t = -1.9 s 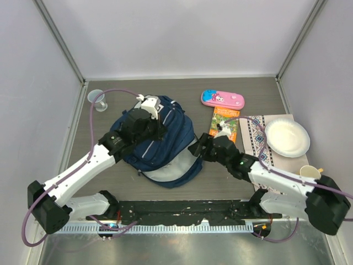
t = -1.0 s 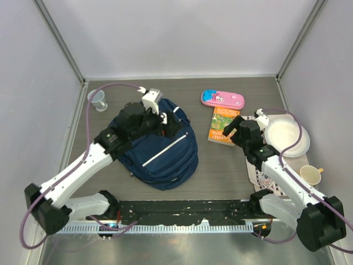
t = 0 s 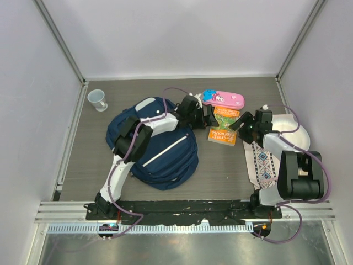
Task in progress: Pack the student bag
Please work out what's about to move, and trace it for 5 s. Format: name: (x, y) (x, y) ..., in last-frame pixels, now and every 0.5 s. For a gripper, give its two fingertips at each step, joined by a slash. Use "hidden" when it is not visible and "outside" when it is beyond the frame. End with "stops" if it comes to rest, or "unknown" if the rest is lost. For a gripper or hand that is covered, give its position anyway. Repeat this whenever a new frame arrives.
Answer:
orange paperback book: (224, 126) (224, 126) (224, 126) (224, 125) (225, 125) (226, 124) (226, 124) (226, 122) (226, 113) (227, 112) (222, 113)
robot's left gripper: (206, 127)/(218, 125) (210, 129)/(221, 126) (212, 130)/(220, 128) (212, 129)/(218, 128) (214, 127)/(220, 126) (216, 127)/(220, 126) (218, 127)/(218, 127) (216, 123)/(217, 123) (215, 117)/(215, 117) (211, 115)/(217, 115) (199, 106)/(210, 107)
robot's right gripper: (230, 127)/(239, 136) (229, 129)/(238, 138) (230, 130)/(236, 136) (230, 130)/(236, 136) (229, 131)/(236, 137) (229, 131)/(236, 137) (228, 129)/(236, 138) (232, 120)/(241, 130) (226, 115)/(232, 122) (228, 114)/(229, 116) (225, 112)/(225, 113)

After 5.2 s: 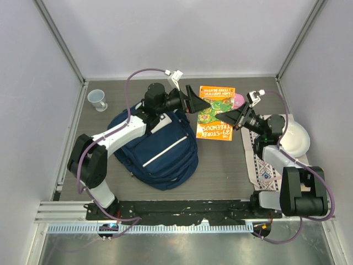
orange paperback book: (216, 113) (205, 120) (191, 123) (167, 114) (169, 112) (170, 111) (171, 113) (172, 113) (172, 113) (185, 114) (209, 118)
robot's left gripper: (200, 104)/(210, 105) (202, 107)/(205, 107) (188, 110)/(191, 110) (158, 104)/(161, 103) (161, 104)/(162, 103) (161, 103)/(163, 102) (163, 104)/(165, 103) (164, 105)/(165, 103) (162, 105)/(164, 103) (161, 110)/(170, 103) (165, 130)/(183, 134)
robot's right gripper: (216, 116)/(215, 117) (205, 122)/(205, 123) (205, 114)/(210, 118) (198, 129)/(206, 133) (184, 126)/(189, 131) (179, 123)/(182, 128) (179, 120)/(181, 124) (179, 119)/(181, 123) (179, 119)/(180, 122) (182, 122)/(183, 123) (216, 125)/(220, 127)

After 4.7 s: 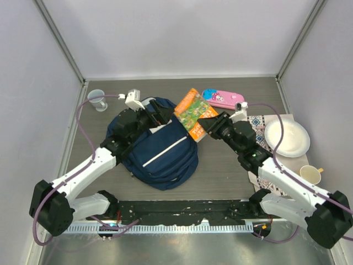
navy blue backpack: (153, 144) (153, 144) (153, 144) (153, 144) (153, 144) (153, 143) (154, 142) (156, 140) (160, 138) stops
orange paperback book: (196, 115) (221, 122) (225, 126) (223, 126) (221, 127) (219, 128) (222, 127) (225, 126) (218, 128) (204, 134) (184, 138)
robot's left gripper: (159, 113)/(174, 110) (163, 135)/(181, 142) (164, 141)/(180, 153) (165, 142)/(180, 154) (166, 146)/(180, 158) (172, 154)/(172, 154) (172, 151)/(172, 151) (171, 138)/(172, 138) (164, 123)/(164, 123) (164, 120)/(164, 120) (164, 120)/(165, 120)
robot's right gripper: (199, 120)/(202, 122) (225, 127)/(228, 130) (225, 129)/(229, 132) (223, 129)/(227, 132) (221, 130)/(224, 132) (220, 130)/(223, 132) (220, 129)/(224, 132) (228, 125)/(231, 129) (222, 130)/(225, 132) (208, 140)/(209, 142) (187, 142)/(189, 144)

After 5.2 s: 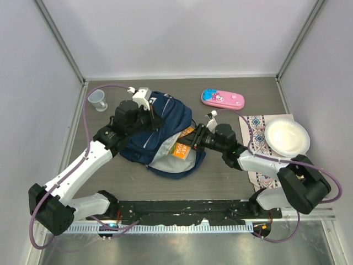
orange paperback book: (173, 139) (163, 131) (164, 134) (165, 136) (164, 136) hidden hidden hidden hidden hidden hidden
robot's left gripper: (164, 120)/(164, 120) (163, 120)/(163, 120) (163, 120)/(163, 120) (164, 121)/(164, 121) (164, 121)/(164, 121) (165, 121)/(165, 121) (166, 121)/(166, 121) (166, 123)/(166, 123) (168, 128)/(168, 128) (162, 138)/(176, 140) (146, 138)/(164, 137)
robot's right gripper: (178, 140)/(180, 142) (170, 132)/(172, 134) (170, 143)/(178, 148) (178, 149)/(180, 150) (168, 137)/(170, 140) (165, 135)/(172, 141) (178, 140)/(190, 145) (196, 142)/(210, 145) (204, 141)/(205, 142) (205, 144)/(206, 145) (209, 138)/(220, 143)

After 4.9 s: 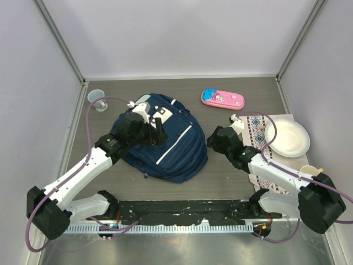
navy blue backpack: (161, 139) (161, 139) (162, 136) (164, 132) stops
robot's left gripper: (150, 136)/(167, 136) (130, 151)/(148, 146) (128, 165)/(145, 157) (139, 167)/(153, 159) (145, 167)/(158, 161) (145, 165)/(156, 159) (152, 160)/(156, 158) (152, 157)/(153, 157) stops
robot's right gripper: (208, 140)/(217, 143) (199, 147)/(210, 153) (198, 144)/(200, 146) (203, 124)/(211, 129) (211, 135)/(220, 139) (193, 158)/(205, 158) (183, 174)/(195, 173) (167, 176)/(178, 175) (162, 170)/(174, 169) (165, 169)/(174, 167) (171, 166)/(171, 166)

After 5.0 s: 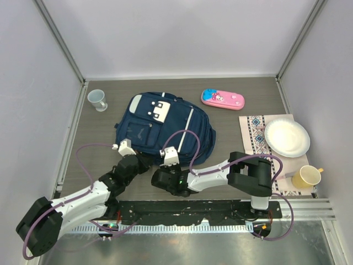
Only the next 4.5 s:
navy blue backpack: (164, 130) (165, 130) (168, 133) (173, 135) (173, 135) (173, 134) (173, 134) (173, 135) (167, 136) (166, 136)
robot's left gripper: (151, 159)/(152, 158) (151, 159)/(152, 158) (149, 160)/(150, 159) (142, 158)/(155, 155) (142, 165)/(153, 158) (150, 173)/(158, 167) (154, 168)/(157, 166) (156, 164)/(156, 164) (141, 158)/(141, 158) (133, 157)/(146, 149)
robot's right gripper: (171, 167)/(171, 166) (180, 169)/(181, 169) (182, 176)/(183, 176) (169, 184)/(169, 184) (167, 178)/(167, 177) (165, 178)/(165, 178) (165, 179)/(165, 179) (173, 182)/(174, 182) (179, 182)/(179, 182) (173, 182)/(174, 182)

